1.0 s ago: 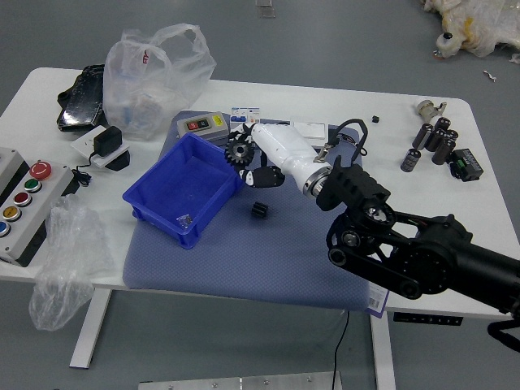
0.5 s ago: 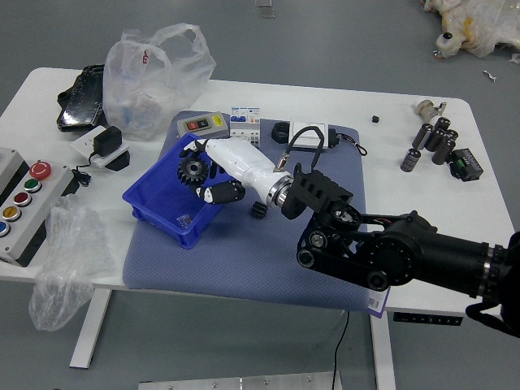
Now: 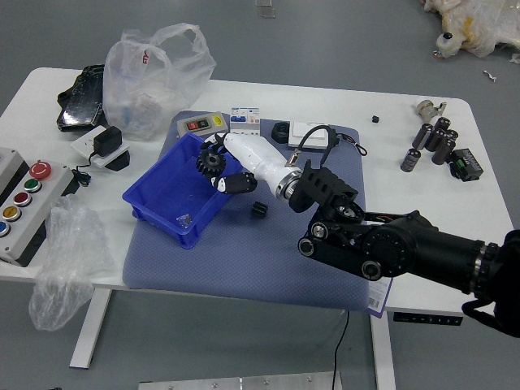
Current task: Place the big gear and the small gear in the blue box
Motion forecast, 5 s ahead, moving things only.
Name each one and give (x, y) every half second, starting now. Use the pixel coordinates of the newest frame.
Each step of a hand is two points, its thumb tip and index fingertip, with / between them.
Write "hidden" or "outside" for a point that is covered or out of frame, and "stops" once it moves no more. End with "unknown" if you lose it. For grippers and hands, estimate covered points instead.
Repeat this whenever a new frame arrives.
big black gear: (211, 163) (194, 184) stops
small black gear: (259, 210) (259, 210) (259, 210) (259, 210) (259, 210) (257, 212) (255, 185) (214, 147) (190, 168) (173, 213) (169, 223)
white and black robot hand: (212, 181)/(202, 146) (214, 167)/(210, 121) (255, 197)/(252, 155) (266, 229)/(266, 189) (255, 230)/(256, 192) (253, 225)/(254, 201) (251, 200)/(253, 174) (211, 165)/(209, 136) (188, 175)/(187, 150) (168, 174)/(185, 125) (220, 138)/(246, 96)

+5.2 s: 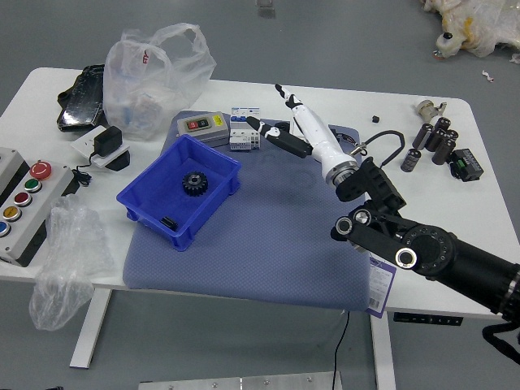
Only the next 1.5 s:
white and black robot hand: (248, 120)/(277, 86) (340, 141)/(349, 115) (417, 128)/(399, 122) (453, 128)/(423, 126)

